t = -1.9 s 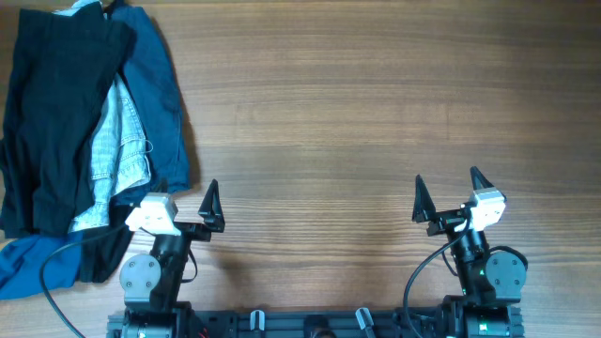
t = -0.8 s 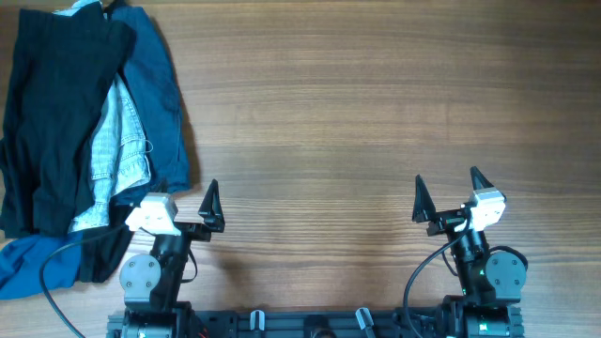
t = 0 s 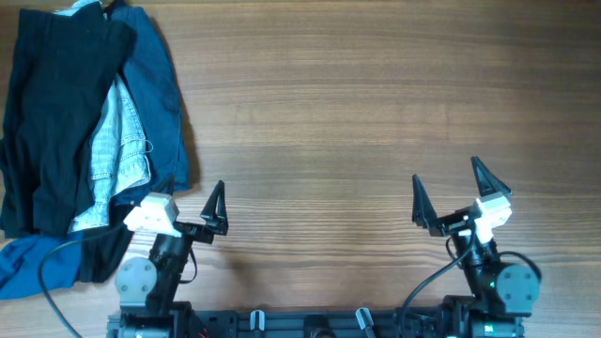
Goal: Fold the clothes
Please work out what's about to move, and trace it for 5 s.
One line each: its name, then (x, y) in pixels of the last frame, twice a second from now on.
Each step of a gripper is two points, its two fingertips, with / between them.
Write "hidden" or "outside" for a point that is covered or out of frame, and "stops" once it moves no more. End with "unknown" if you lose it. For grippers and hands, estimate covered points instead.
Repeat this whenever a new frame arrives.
black shorts: (58, 120) (58, 120) (58, 120) (58, 120) (63, 117) (74, 111) (138, 100) (306, 73) (337, 84) (306, 81) (308, 84)
robot's left gripper: (173, 174)/(220, 181) (154, 97)/(205, 90) (93, 34)/(147, 21) (83, 75)/(125, 60) (94, 75)/(115, 69) (84, 53)/(84, 53) outside outside outside outside outside
robot's right gripper: (417, 174)/(471, 156) (402, 64)/(444, 42) (387, 63)/(420, 56) (391, 70)/(427, 67) (388, 73)/(422, 72) (389, 64)/(423, 62) (432, 46)/(472, 38) (467, 81)/(515, 75) (440, 82)/(468, 84) (409, 90)/(426, 93) (398, 82)/(413, 89)

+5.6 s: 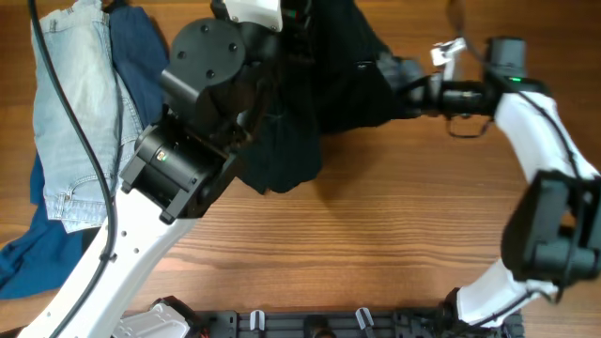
black shorts: (312, 89) (349, 101) (333, 136) (357, 128) (364, 179) (358, 172) (349, 147) (341, 122) stops
robot's left gripper: outside (249, 8)/(249, 8) (224, 47)/(225, 47) (220, 34)/(220, 34) (185, 79)/(185, 79) (228, 38)/(228, 38) (219, 11)/outside (221, 20)/(266, 14) (229, 23)/(269, 37) (252, 44)/(283, 63) (260, 35)/(289, 56)
robot's right gripper: (402, 91)/(402, 92) (498, 91)/(498, 91) (502, 84)/(503, 84) (512, 99)/(513, 100) (567, 173)/(567, 173) (496, 43)/(497, 43) (411, 32)/(439, 35) (422, 43)/(460, 53) (418, 47)/(455, 58) stops

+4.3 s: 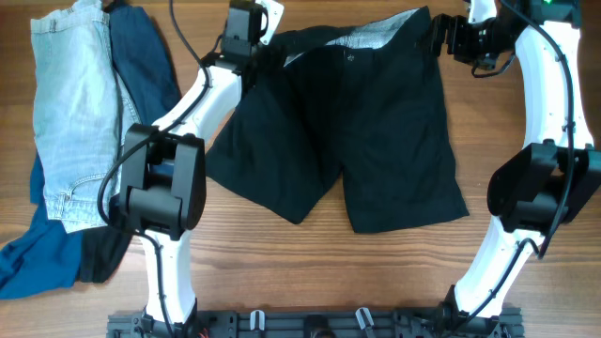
robot's left gripper: (245, 28)/(280, 45) (257, 46)/(288, 68) (258, 39)/(281, 55) (267, 31)/(267, 31) outside/(256, 6) (210, 49)/(261, 51) (213, 58)/(262, 57) (204, 60)/(252, 57) stops
robot's right gripper: (417, 46)/(454, 56) (418, 46)/(456, 55) (415, 45)/(453, 53) (415, 44)/(453, 52) (414, 49)/(452, 58) (424, 98)/(465, 112) (429, 134)/(476, 147) (427, 174)/(455, 186) (449, 170)/(449, 170) (453, 143)/(477, 166) (423, 160)/(447, 172)

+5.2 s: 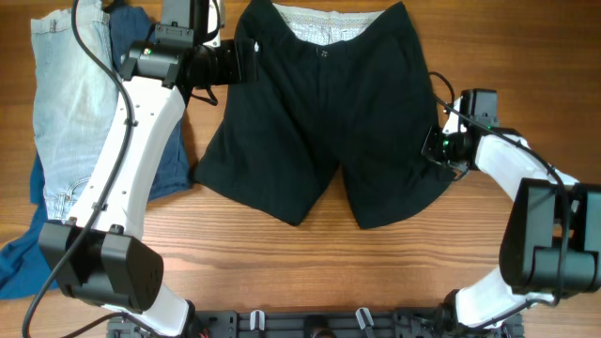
black shorts: (331, 115) (353, 115) (376, 114) (399, 113) (399, 113) (399, 113) (382, 114) (343, 118) (313, 122) (309, 123) (323, 111)
robot's left gripper: (207, 63)/(254, 58) (207, 59)/(254, 54) (220, 32)/(265, 30) (267, 24)/(303, 44) (275, 36)/(310, 55) (281, 46)/(287, 48) (240, 54)/(240, 54) (190, 60)/(190, 60) (185, 70)/(185, 70) (178, 86)/(214, 68) (174, 56)/(215, 39)
robot's right gripper: (421, 153)/(429, 156) (471, 127)/(471, 128) (505, 42)/(536, 71) (413, 68)/(450, 85) (402, 82)/(441, 98) (401, 83)/(437, 97) (371, 93)/(404, 102) (325, 169)/(361, 171) (345, 174)/(356, 176) (381, 152)/(381, 152) (414, 105)/(414, 105)

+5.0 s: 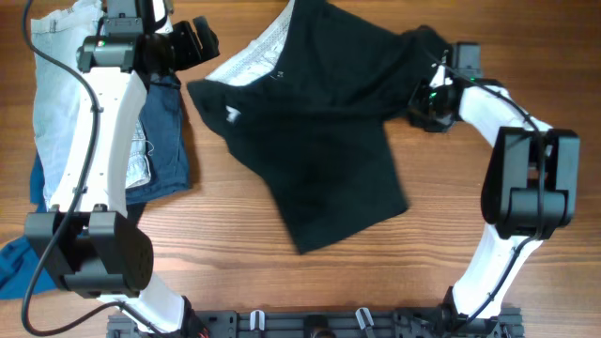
black shorts: (323, 111) (350, 105) (350, 105) (348, 105) (338, 103) (329, 101) (325, 100) (325, 100) (333, 100) (360, 94) (362, 96)
robot's left gripper: (174, 56)/(215, 39) (199, 53)/(243, 44) (252, 74)/(285, 88) (286, 82)/(286, 82) (240, 39)/(240, 39) (182, 66)/(224, 67) (134, 61)/(182, 50) (126, 64)/(173, 51) (129, 63)/(176, 50) (158, 90)/(204, 79) (207, 144)/(250, 138)
robot's right gripper: (414, 105)/(414, 105) (420, 55)/(455, 68) (375, 64)/(411, 71) (382, 60)/(417, 68) (383, 72)/(418, 81) (380, 110)/(410, 117) (331, 200)/(360, 202) (331, 213)/(360, 215) (380, 213)/(381, 213) (441, 194)/(445, 197) (431, 175)/(469, 195)

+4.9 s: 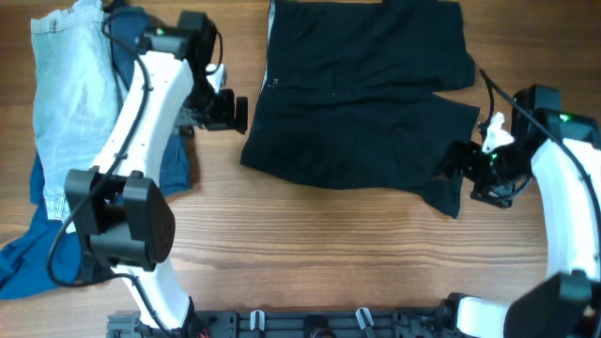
black shorts: (362, 96) (362, 96) (363, 96) (363, 96) (347, 100) (335, 122) (332, 118) (330, 107) (329, 97) stops
robot's left gripper: (200, 132)/(245, 129) (237, 154)/(277, 146) (260, 152)/(260, 152) (259, 152)/(260, 152) (236, 151)/(236, 150) (211, 170)/(212, 170) (225, 105)/(226, 105) (213, 72)/(213, 72) (185, 83)/(224, 63) (212, 80)/(254, 73) (220, 53)/(260, 60)
robot's right gripper: (434, 175)/(470, 195) (435, 168)/(471, 191) (437, 186)/(458, 201) (427, 190)/(447, 205) (437, 195)/(438, 196) (445, 205)/(446, 206) (432, 115)/(433, 115) (413, 78)/(414, 78) (396, 71)/(431, 81) (371, 76)/(409, 76) (369, 96)/(406, 101)

